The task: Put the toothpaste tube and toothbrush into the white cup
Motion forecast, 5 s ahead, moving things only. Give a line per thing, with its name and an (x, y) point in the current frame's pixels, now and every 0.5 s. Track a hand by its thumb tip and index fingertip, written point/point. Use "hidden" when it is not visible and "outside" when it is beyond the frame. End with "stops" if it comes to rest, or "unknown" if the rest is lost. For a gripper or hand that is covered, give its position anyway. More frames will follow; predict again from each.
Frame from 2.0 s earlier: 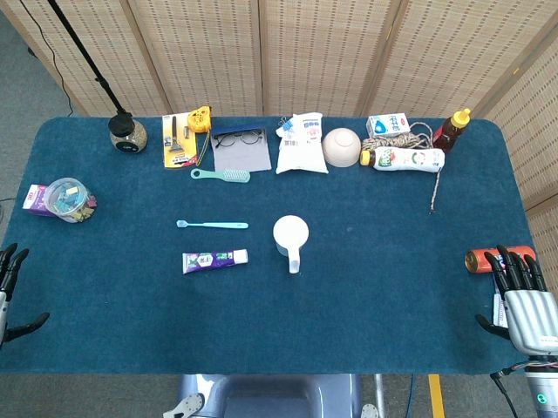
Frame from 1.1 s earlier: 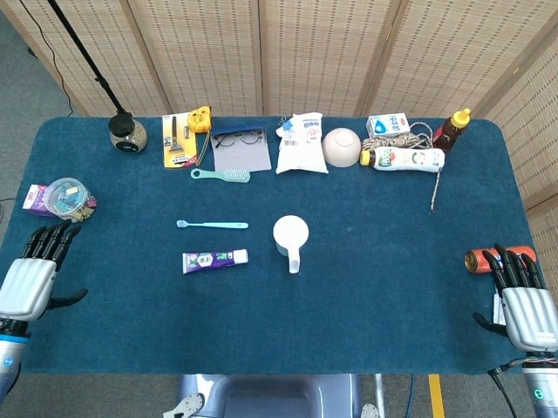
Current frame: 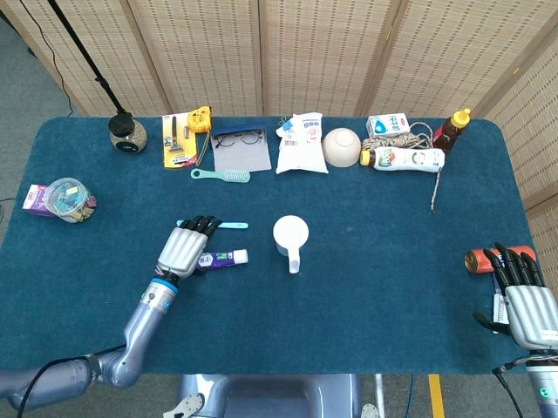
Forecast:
purple toothpaste tube: (214, 260) (217, 255) (214, 259) (212, 252) (212, 240) (218, 233) (260, 221) (277, 224) (284, 228) stops
left robot hand: (203, 270)/(221, 221) (218, 264)/(234, 239) (217, 265)/(231, 244) (215, 259)/(225, 239) (214, 248)/(217, 233) (221, 238)/(221, 224) (262, 226)/(262, 212) (280, 226)/(281, 214) (290, 228)/(294, 213) (290, 229)/(301, 204) (260, 222)/(270, 176)
right robot hand: (475, 313)/(485, 250) (472, 313)/(483, 250) (470, 314)/(481, 251) (469, 315)/(479, 252) (468, 316)/(477, 253) (467, 317)/(475, 253) (467, 317)/(474, 253) (465, 319)/(470, 253) (462, 321)/(466, 255) (460, 324)/(464, 260) (457, 326)/(459, 262)

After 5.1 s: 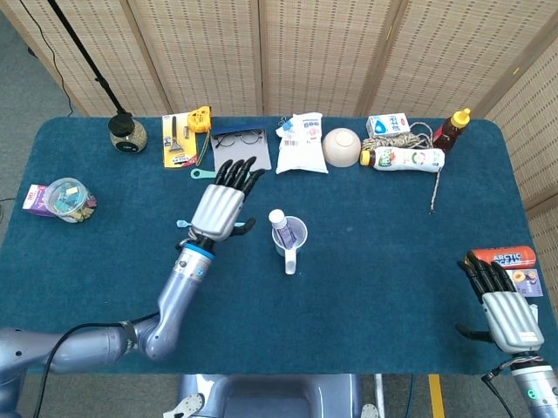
light blue toothbrush: (212, 225) (212, 225) (212, 225) (212, 224) (213, 221) (212, 214) (205, 204) (199, 194) (218, 203) (260, 229) (282, 233)
left robot hand: (254, 220)/(263, 171) (214, 223)/(220, 207) (219, 230)/(224, 216) (225, 230)/(230, 218) (227, 228)/(231, 218) (225, 222)/(228, 212) (217, 212)/(221, 203) (207, 204)/(213, 195) (217, 212)/(225, 203) (252, 231)/(260, 225) (275, 235)/(283, 230)

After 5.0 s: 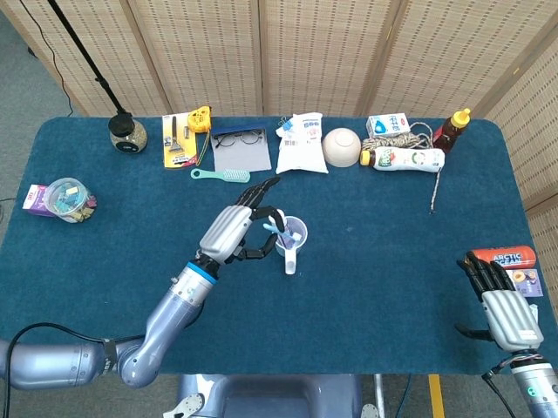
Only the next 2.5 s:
left robot hand: (275, 235)/(282, 230) (278, 234)/(285, 229) (281, 236)/(290, 215) (275, 234)/(286, 188) (201, 232)/(206, 177) (71, 273)/(63, 219)
right robot hand: (455, 326)/(458, 261) (455, 326)/(458, 261) (455, 326)/(458, 261) (456, 325)/(459, 261) (462, 321)/(466, 258) (475, 307)/(486, 245)

